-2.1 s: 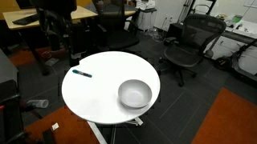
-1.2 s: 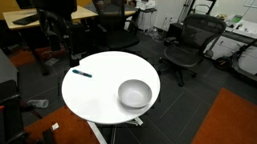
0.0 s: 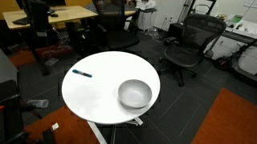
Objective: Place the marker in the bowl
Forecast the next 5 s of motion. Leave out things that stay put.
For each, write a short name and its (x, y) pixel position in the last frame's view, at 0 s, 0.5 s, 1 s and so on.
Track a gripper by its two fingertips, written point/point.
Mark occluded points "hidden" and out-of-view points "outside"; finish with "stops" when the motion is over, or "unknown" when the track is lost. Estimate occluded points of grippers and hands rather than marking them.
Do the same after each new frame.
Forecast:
gripper: (45, 44)/(37, 33) (24, 32)/(27, 22) (15, 28)/(27, 22) (27, 33)/(40, 27) (40, 41)/(52, 34) (48, 49)/(59, 42) (55, 55)/(66, 48) (65, 60)/(74, 52) (71, 63)/(79, 56) (72, 68)/(79, 60) (73, 69)/(80, 61)

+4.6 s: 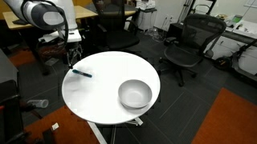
teal marker: (82, 74) (82, 74) (82, 74) (82, 73) (83, 73) (83, 73) (86, 72) (89, 72) (93, 72) (102, 75) (112, 81)
gripper: (72, 68)/(79, 60) (73, 69)/(81, 61) (74, 70)/(83, 62) (77, 73)/(85, 65) (79, 76)/(87, 68) (83, 75)/(87, 71) (85, 74)/(87, 72) (88, 73)/(90, 71) (94, 74)/(96, 72) (103, 78)/(105, 76) (114, 83)/(115, 81)

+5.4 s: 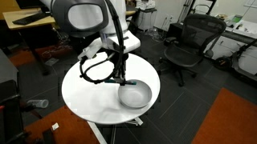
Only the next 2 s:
teal marker: (120, 82) (129, 84) (131, 94) (134, 95) (134, 95)
gripper: (123, 85)/(123, 82) (131, 86)/(131, 83) (134, 90)/(135, 83) (135, 92)/(137, 79) (135, 93)/(137, 79)

